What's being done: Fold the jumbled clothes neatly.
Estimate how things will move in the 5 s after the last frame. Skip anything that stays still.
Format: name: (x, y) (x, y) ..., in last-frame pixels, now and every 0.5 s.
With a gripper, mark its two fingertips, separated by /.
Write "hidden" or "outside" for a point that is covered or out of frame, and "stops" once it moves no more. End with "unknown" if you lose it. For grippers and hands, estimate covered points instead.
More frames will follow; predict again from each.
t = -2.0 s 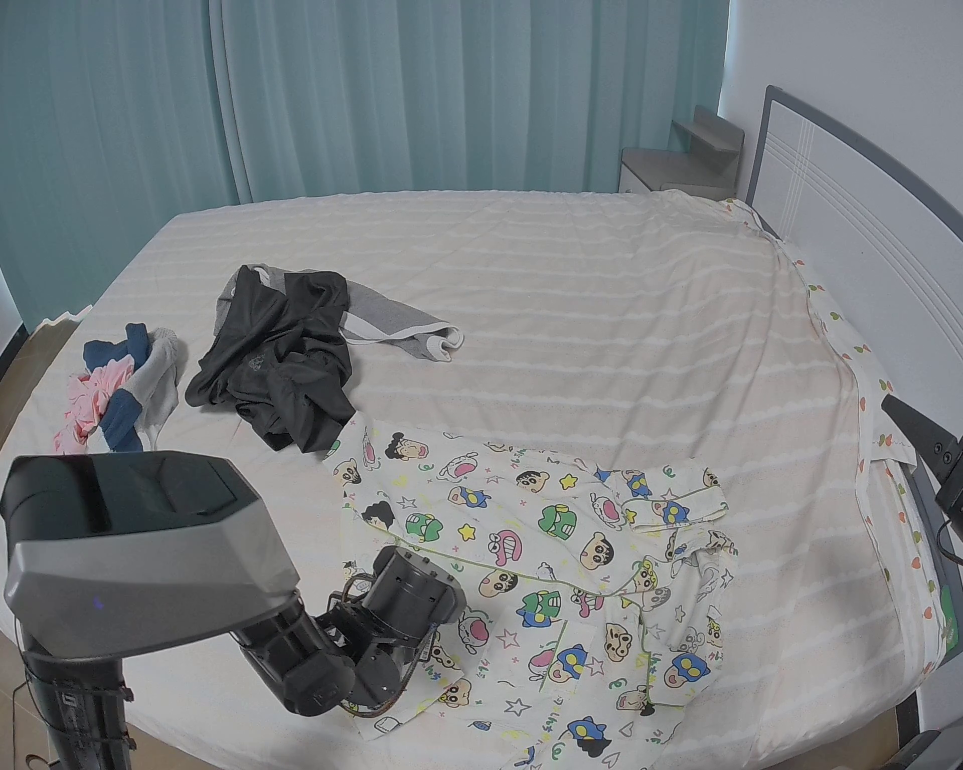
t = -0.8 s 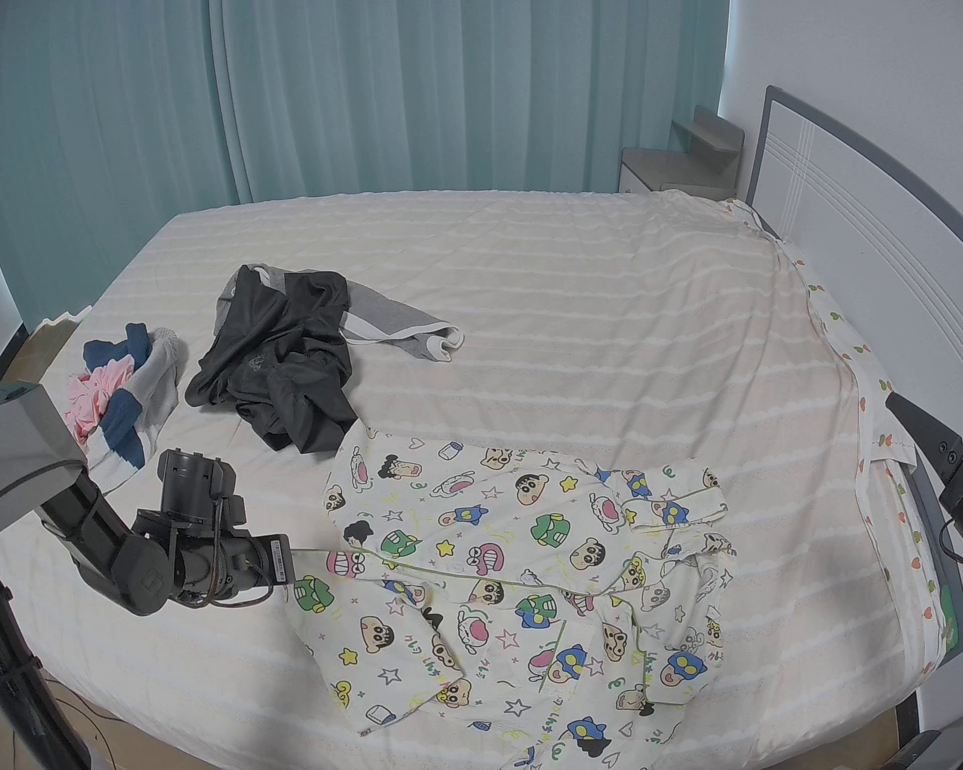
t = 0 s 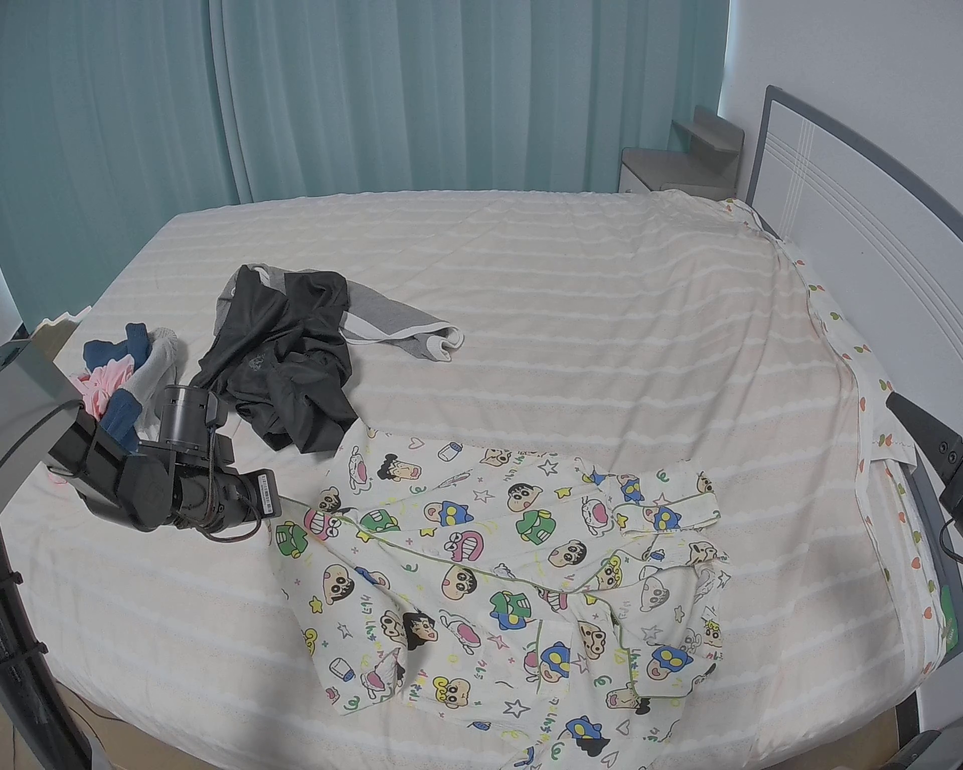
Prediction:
robot's left gripper: (264, 502)/(268, 501) (250, 497)/(297, 484) (260, 558)/(319, 531) (291, 677)/(362, 689) (300, 677)/(373, 702) (307, 669)/(380, 696) (309, 667)/(382, 693) (340, 678)/(345, 680) (321, 686)/(325, 688) (269, 685)/(273, 687) (218, 679)/(222, 681)

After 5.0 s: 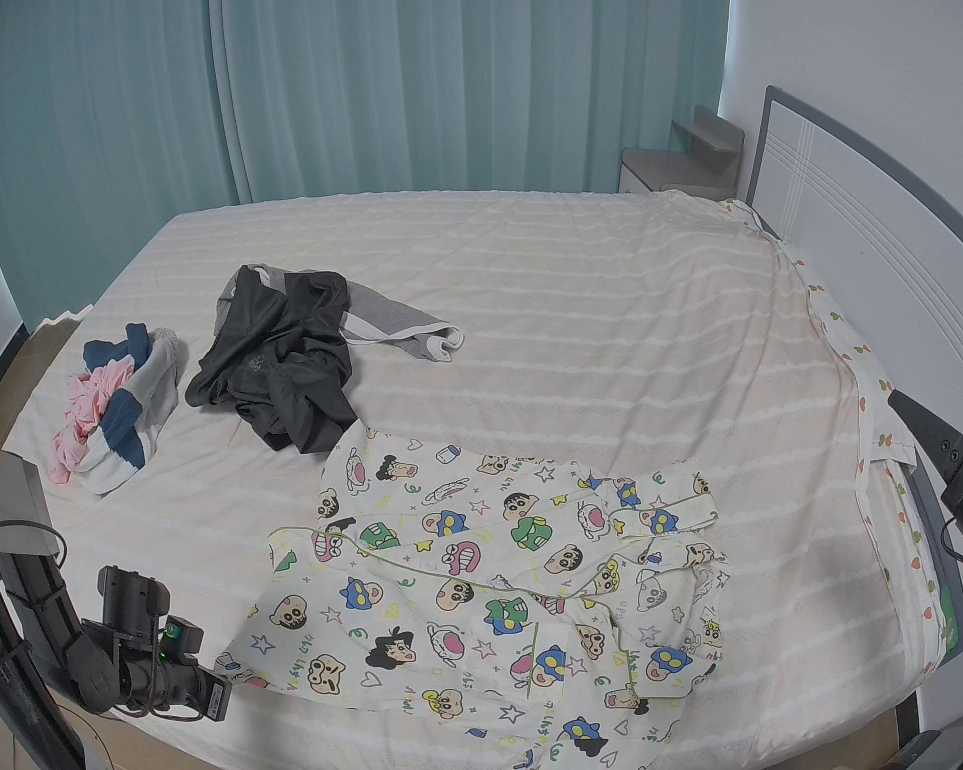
robot's left gripper: (218, 679)/(222, 681) (212, 692)/(215, 694) (200, 674)/(262, 695) (189, 619)/(242, 612) (182, 599)/(226, 588) (189, 608)/(232, 595) (193, 613)/(237, 600) (194, 614)/(237, 601) (194, 614)/(237, 601) (195, 616)/(238, 602) (199, 622)/(243, 607)
robot's right gripper: (899, 386)/(915, 415) (899, 387)/(915, 415) (892, 397)/(910, 426) (838, 480)/(870, 492) (753, 451)/(795, 481) (691, 436)/(731, 471) (668, 463)/(712, 494) (690, 491)/(693, 492) (695, 434)/(697, 435) (695, 339)/(697, 342) (703, 456)/(716, 478)

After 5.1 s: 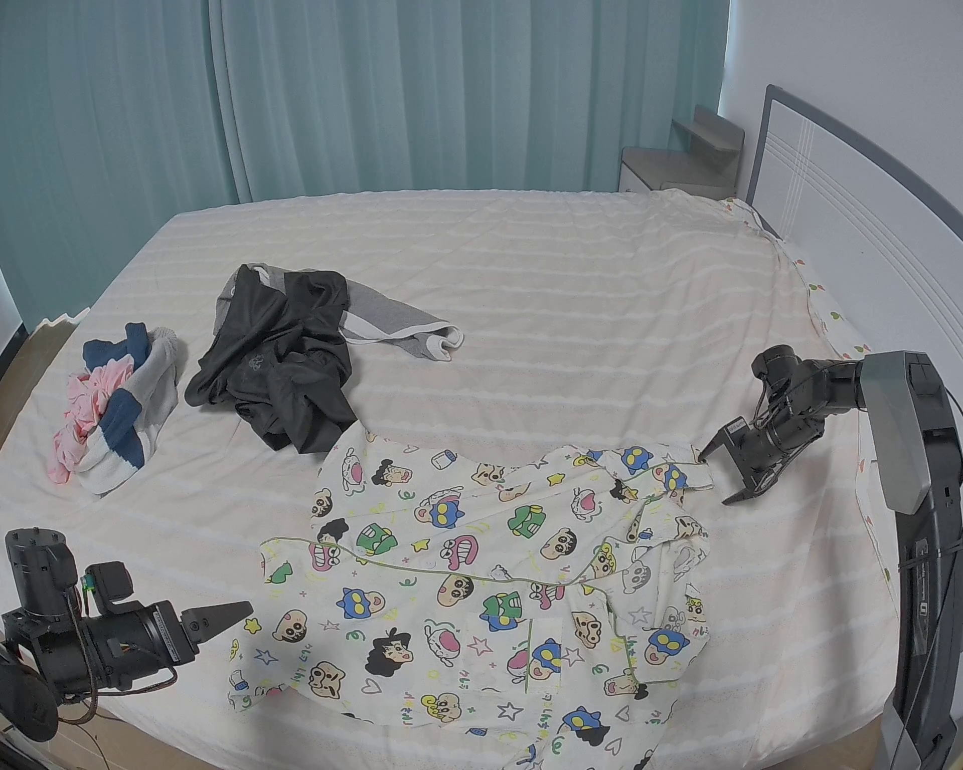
white cartoon-print pajama shirt: (492, 593) (492, 593) (492, 593) (492, 593) (492, 593) (492, 593) (492, 593) (494, 577) (494, 567) stops
robot's right gripper: (698, 453)/(722, 495) (700, 385)/(729, 447) (686, 267)/(723, 328) (670, 369)/(711, 409) (618, 461)/(669, 485) (609, 464)/(659, 487) (605, 456)/(655, 481) (607, 357)/(652, 390) (632, 369)/(676, 403) (665, 451)/(709, 477) (648, 484)/(693, 499)

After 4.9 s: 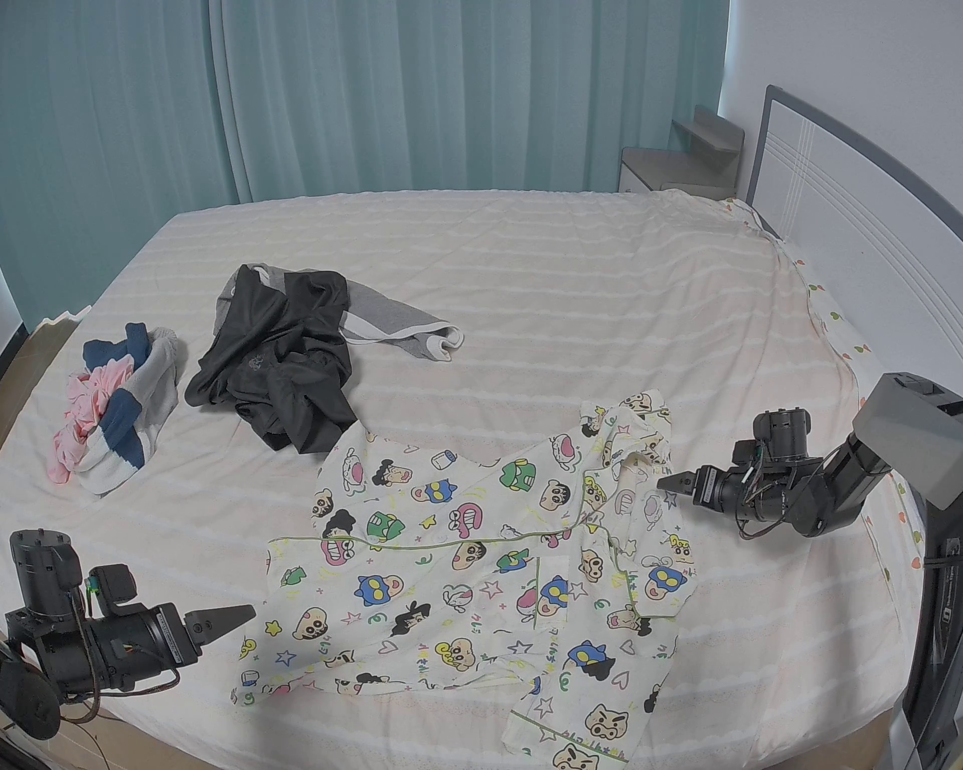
white cartoon-print pajama shirt: (494, 567) (494, 567) (495, 567) (509, 564) (524, 564) (534, 565) (536, 565) (538, 565) (537, 543) (534, 506) (531, 469)
robot's right gripper: (656, 478)/(701, 495) (640, 489)/(682, 502) (672, 497)/(674, 498) (721, 489)/(724, 490) (747, 495)/(749, 496) (764, 514)/(767, 515) (774, 526)/(776, 527) (756, 528)/(799, 540) (761, 537)/(806, 549) (722, 546)/(768, 560) (648, 546)/(696, 559)

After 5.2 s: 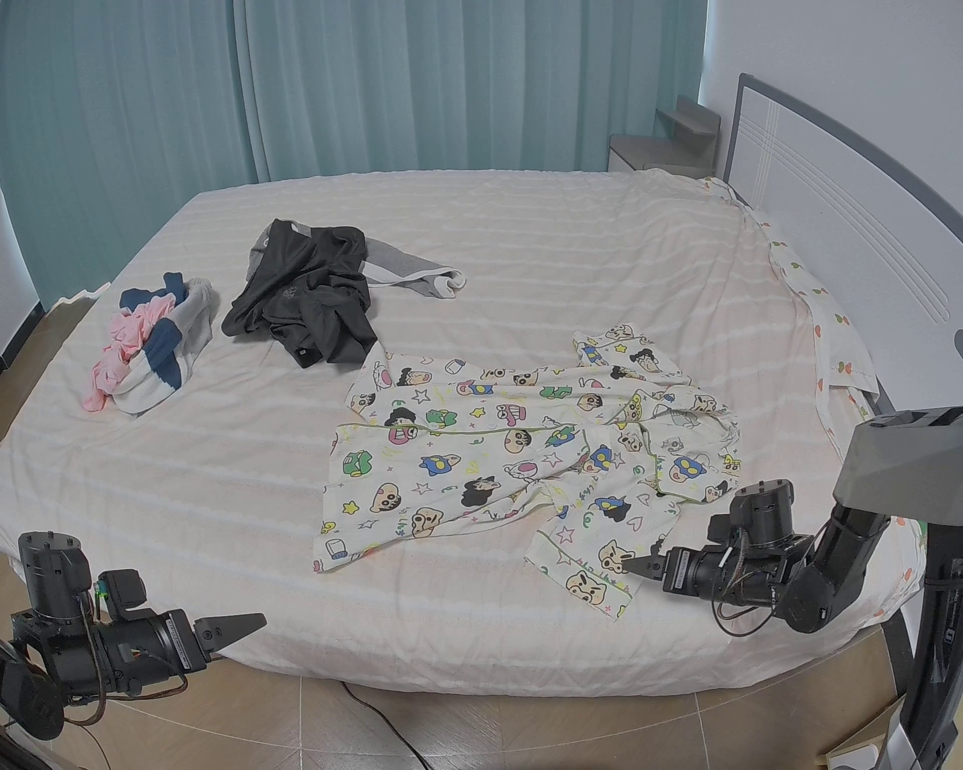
white cartoon-print pajama shirt: (530, 454) (530, 454) (530, 454) (530, 454) (532, 456) (537, 460) (542, 469) (544, 473) (546, 478) stops
robot's left gripper: (212, 634)/(258, 620) (213, 634)/(258, 620) (213, 634)/(258, 620) (212, 634)/(258, 620) (212, 634)/(257, 619) (212, 633)/(257, 619) (212, 633)/(257, 619) (211, 633)/(257, 619) (214, 636)/(260, 622) (238, 636)/(288, 603) (316, 603)/(372, 559)
robot's right gripper: (623, 556)/(674, 567) (595, 561)/(646, 570) (564, 570)/(617, 581) (587, 570)/(603, 574) (634, 582)/(637, 583) (674, 587)/(676, 588) (707, 600)/(709, 601) (732, 616)/(734, 616) (742, 624)/(744, 624) (743, 628)/(746, 628) (747, 633)/(749, 633)

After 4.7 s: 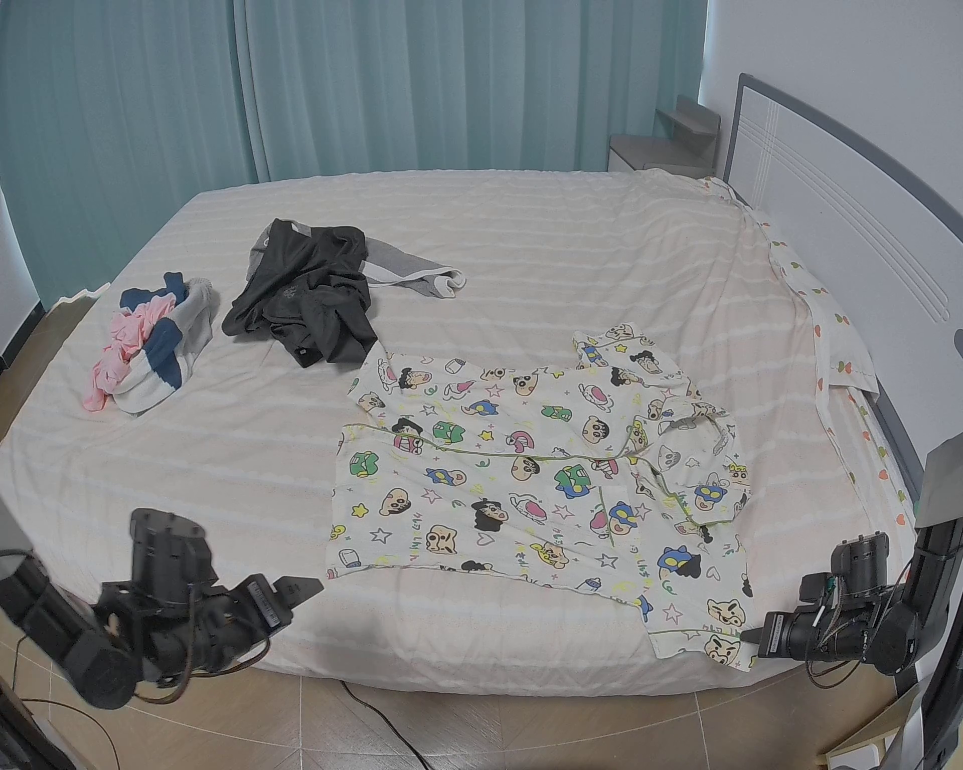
robot's left gripper: (263, 625)/(318, 584) (326, 608)/(382, 565) (332, 588)/(378, 537) (341, 584)/(386, 534) (342, 579)/(381, 536) (350, 573)/(352, 571) (333, 602)/(336, 600) (330, 617)/(333, 615) (338, 590)/(340, 588) (311, 597)/(361, 570) (318, 585)/(375, 553)

